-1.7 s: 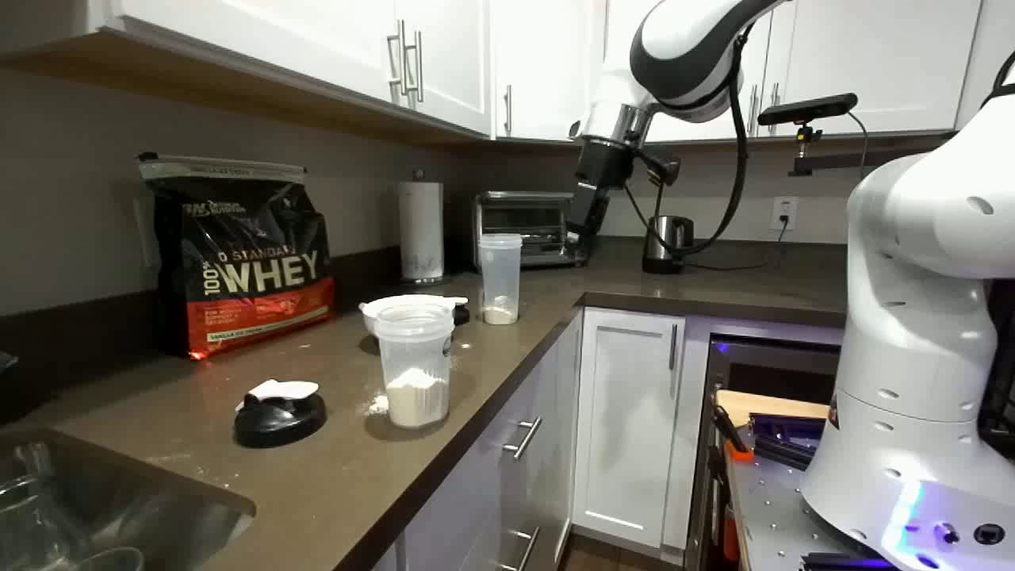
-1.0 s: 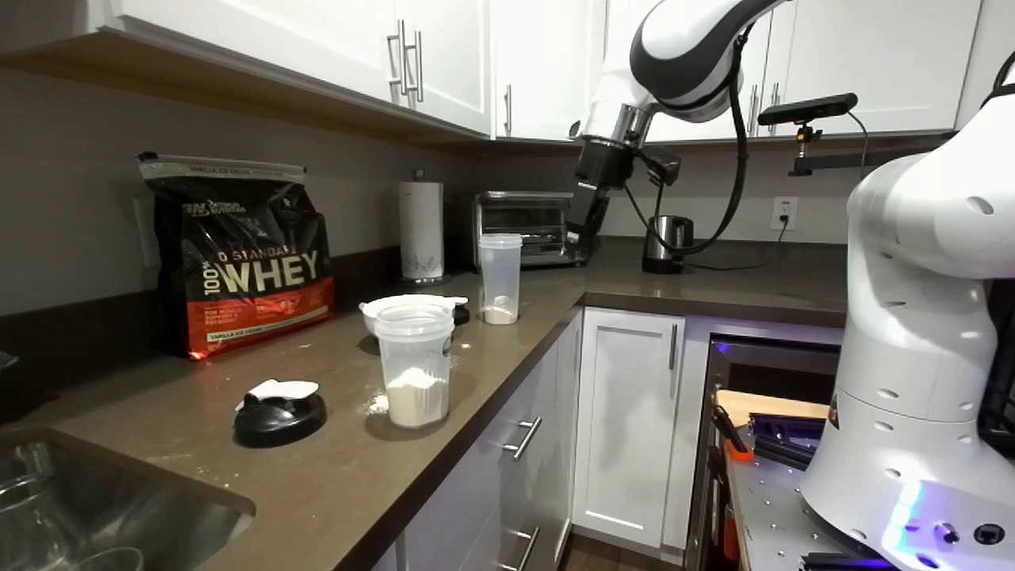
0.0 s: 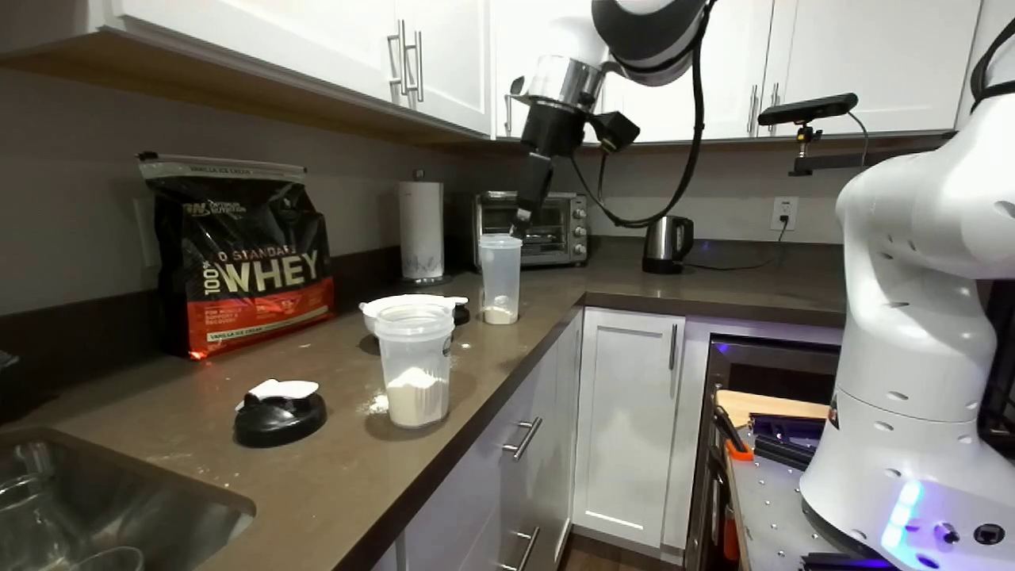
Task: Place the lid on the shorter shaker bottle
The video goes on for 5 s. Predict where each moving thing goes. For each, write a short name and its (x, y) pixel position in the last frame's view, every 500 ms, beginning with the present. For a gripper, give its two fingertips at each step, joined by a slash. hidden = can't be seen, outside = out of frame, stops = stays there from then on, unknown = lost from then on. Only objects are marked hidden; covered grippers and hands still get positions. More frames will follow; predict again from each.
gripper: (527, 233)/(519, 240) (448, 223)/(438, 232) (377, 245)/(363, 258) (340, 275)/(324, 292) (329, 320)/(314, 344) (315, 331)/(303, 360) (315, 342)/(306, 373) (319, 355)/(310, 387) (316, 369)/(308, 403) (315, 376)/(309, 412) (321, 379)/(315, 415)

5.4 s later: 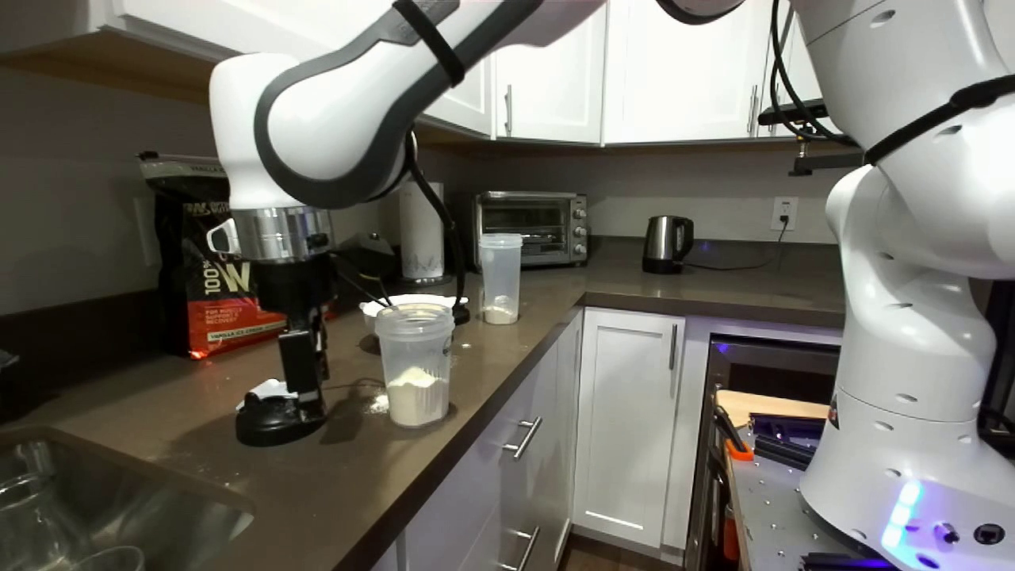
black shaker lid with white flip cap: (281, 414) (281, 414) (281, 414) (277, 413) (275, 406) (283, 393) (292, 376) (296, 335) (317, 304) (334, 282) (349, 266)
gripper: (322, 380)/(315, 416) (323, 373)/(313, 408) (319, 373)/(305, 409) (307, 386)/(295, 412) (305, 384)/(298, 399) (317, 375)/(309, 389) (321, 353)/(314, 366) (323, 316)/(315, 327) (349, 289)/(344, 299) (363, 271)/(359, 281) (378, 250)/(377, 259)

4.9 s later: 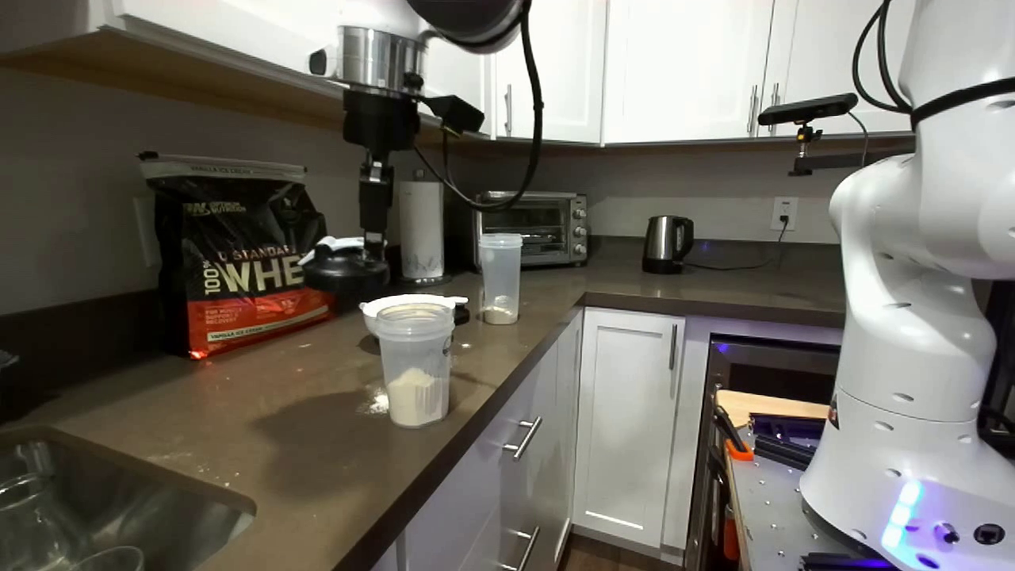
black shaker lid with white flip cap: (346, 265) (371, 271) (396, 278) (413, 287) (419, 292) (417, 293) (411, 294) stops
gripper: (375, 251)/(374, 260) (404, 249)/(405, 257) (427, 259)/(430, 264) (442, 273)/(445, 279) (445, 277)/(449, 282) (446, 279)/(450, 285) (436, 279)/(439, 285) stops

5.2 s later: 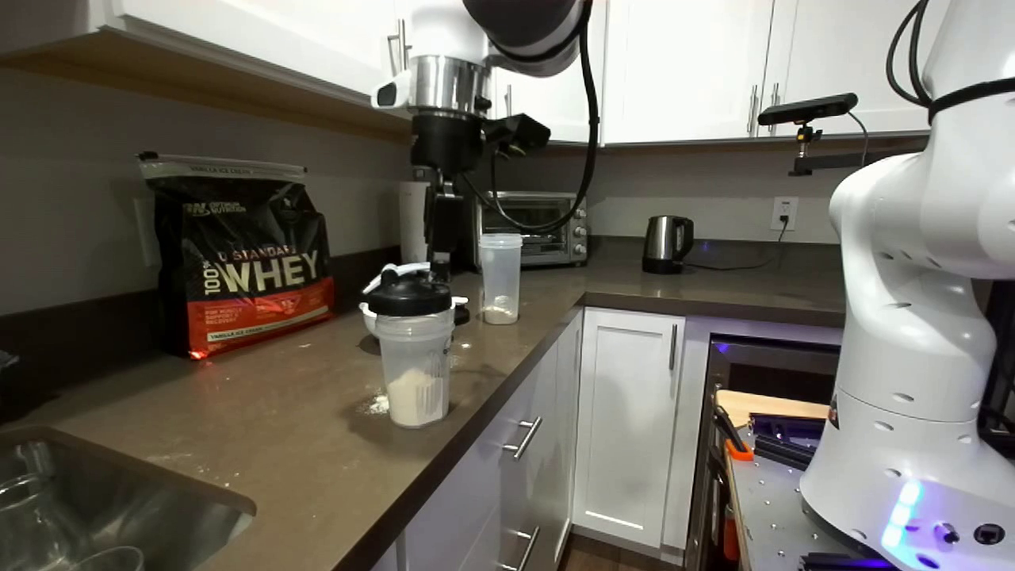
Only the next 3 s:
gripper: (436, 277)/(439, 283) (439, 280)/(441, 286) (440, 284)/(443, 290) (442, 291)/(445, 298) (440, 279)/(447, 292) (441, 260)/(448, 273) (457, 248)/(462, 259)

